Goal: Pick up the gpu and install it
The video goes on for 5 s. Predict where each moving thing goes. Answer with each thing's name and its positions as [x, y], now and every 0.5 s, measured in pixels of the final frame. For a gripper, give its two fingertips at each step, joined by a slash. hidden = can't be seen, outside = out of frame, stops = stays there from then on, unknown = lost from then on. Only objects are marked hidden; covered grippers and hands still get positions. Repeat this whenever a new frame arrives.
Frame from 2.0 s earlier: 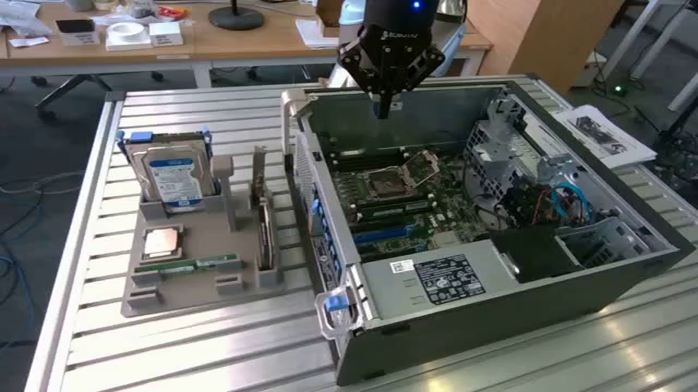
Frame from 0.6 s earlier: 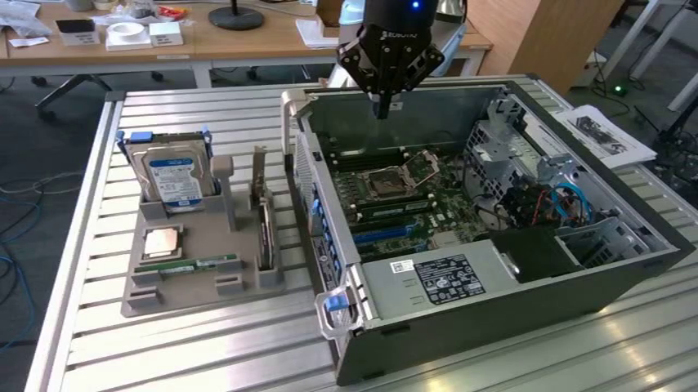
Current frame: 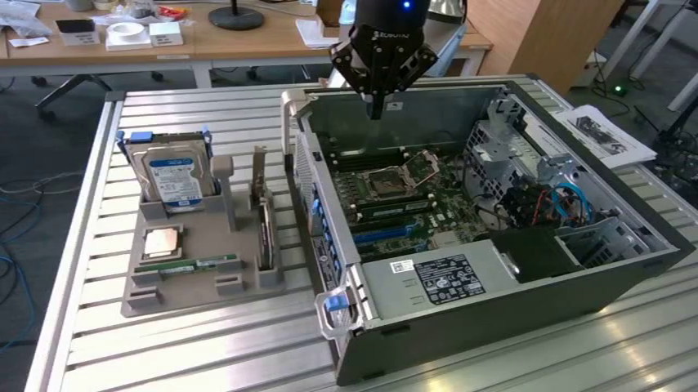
gripper: [371, 114]/[370, 114] [359, 115]/[358, 115] [344, 116]/[344, 116] [331, 117]/[330, 117] [317, 118]/[316, 118] [304, 120]/[303, 120] [293, 121]/[293, 121] [283, 122]/[282, 122] [273, 123]/[273, 123] [262, 125]/[262, 125] [255, 125]/[255, 125]

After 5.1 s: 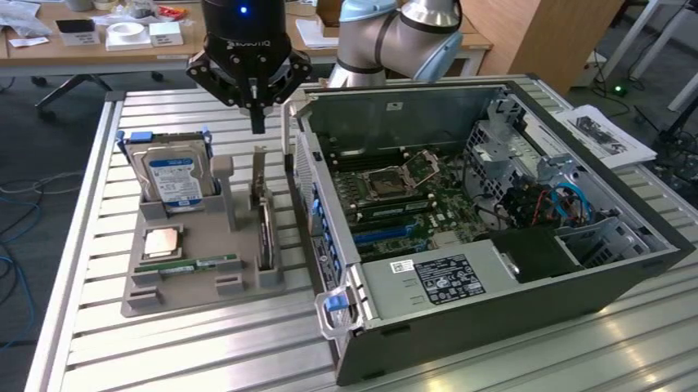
gripper: [255, 125]/[255, 125] [255, 125]/[255, 125] [255, 127]/[255, 127] [255, 132]/[255, 132] [255, 137]/[255, 137] [255, 143]/[255, 143] [255, 148]/[254, 148] stops

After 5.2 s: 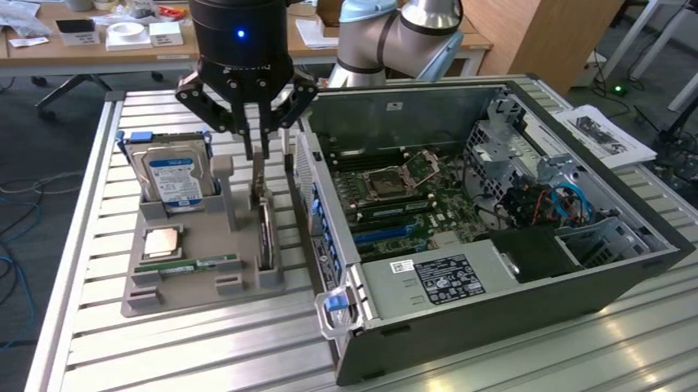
gripper: [256, 151]/[253, 151] [266, 150]/[242, 151] [269, 149]/[239, 151] [269, 154]/[240, 155] [269, 160]/[240, 161] [270, 166]/[241, 167] [270, 171]/[241, 173] [270, 177]/[242, 179] [270, 182]/[243, 184] stops

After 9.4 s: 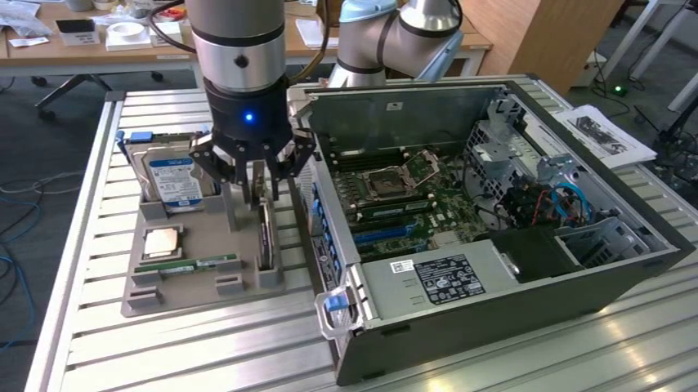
gripper: [270, 194]/[243, 196] [269, 198]/[244, 200] [269, 202]/[244, 204] [269, 206]/[244, 208] [269, 209]/[244, 211] [269, 211]/[245, 213] [269, 214]/[245, 216] [270, 216]/[246, 218] [271, 217]/[246, 219] [271, 220]/[247, 222] [271, 223]/[247, 225]

